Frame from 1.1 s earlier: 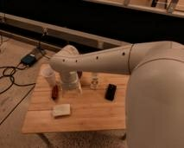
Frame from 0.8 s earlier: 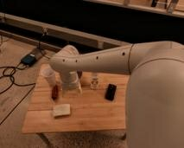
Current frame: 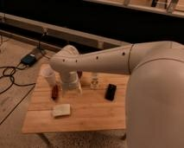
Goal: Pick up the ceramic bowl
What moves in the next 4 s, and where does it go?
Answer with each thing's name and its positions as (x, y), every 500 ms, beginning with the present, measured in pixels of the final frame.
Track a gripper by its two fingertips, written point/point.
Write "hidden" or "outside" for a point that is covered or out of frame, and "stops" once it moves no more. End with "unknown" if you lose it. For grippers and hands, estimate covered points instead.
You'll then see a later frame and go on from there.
robot's right gripper: (65, 98)/(82, 96) (65, 98)/(82, 96) (68, 94)/(85, 89) (67, 85)/(81, 79) (66, 85)/(78, 77) (65, 86)/(75, 77) (65, 86)/(75, 77) (68, 86)/(73, 81) (70, 81)/(71, 81)

